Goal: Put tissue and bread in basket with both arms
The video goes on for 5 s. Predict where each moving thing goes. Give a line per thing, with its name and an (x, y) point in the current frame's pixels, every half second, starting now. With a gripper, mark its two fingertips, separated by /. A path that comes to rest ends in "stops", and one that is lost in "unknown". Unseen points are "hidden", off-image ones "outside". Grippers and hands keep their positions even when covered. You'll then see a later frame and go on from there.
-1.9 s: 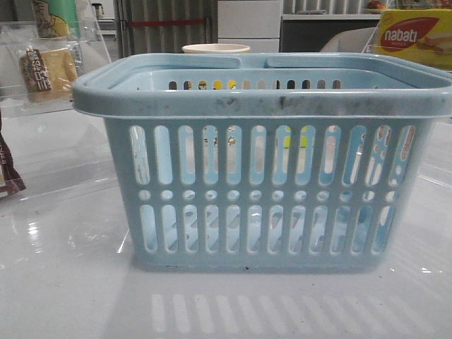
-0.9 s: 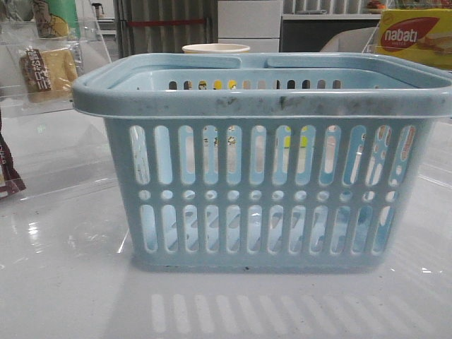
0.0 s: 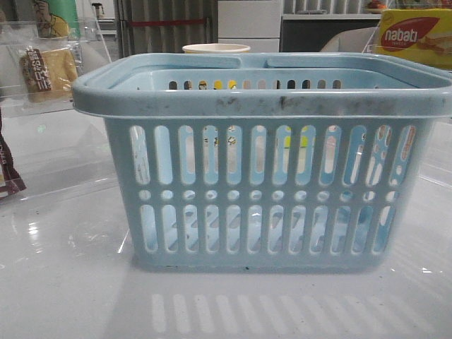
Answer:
right gripper: outside outside outside outside outside outside outside (444, 41)/(451, 51) (438, 46)/(451, 56) (432, 51)/(451, 60) outside

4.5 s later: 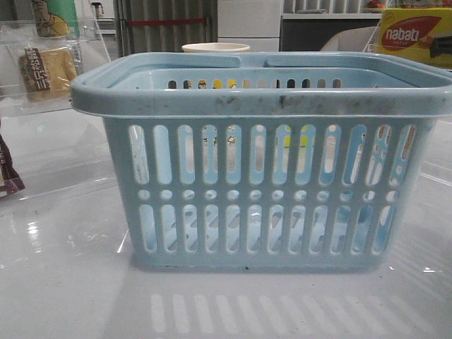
black tissue pack: hidden hidden hidden hidden (286, 100) (306, 220) (311, 223) stops
right gripper: (432, 52)/(451, 60) outside outside outside (255, 75)/(304, 69) (251, 66)/(304, 65) outside outside outside outside outside

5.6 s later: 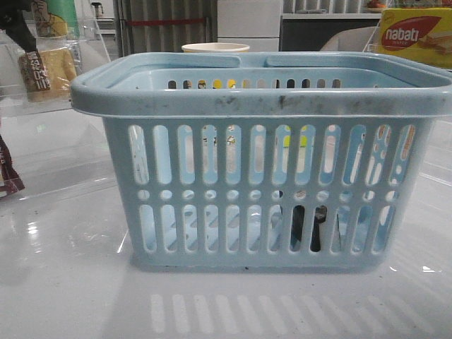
bread in clear wrapper: (48, 73) (48, 73) (48, 75) (52, 71) (39, 56) (30, 19) (113, 9) (202, 28) (217, 81) (221, 139) (223, 182)
left gripper: (34, 51)/(0, 61) (50, 53)/(1, 64) (48, 61)/(12, 71) (33, 50)/(21, 55) (27, 26)/(14, 31) outside outside outside outside outside outside

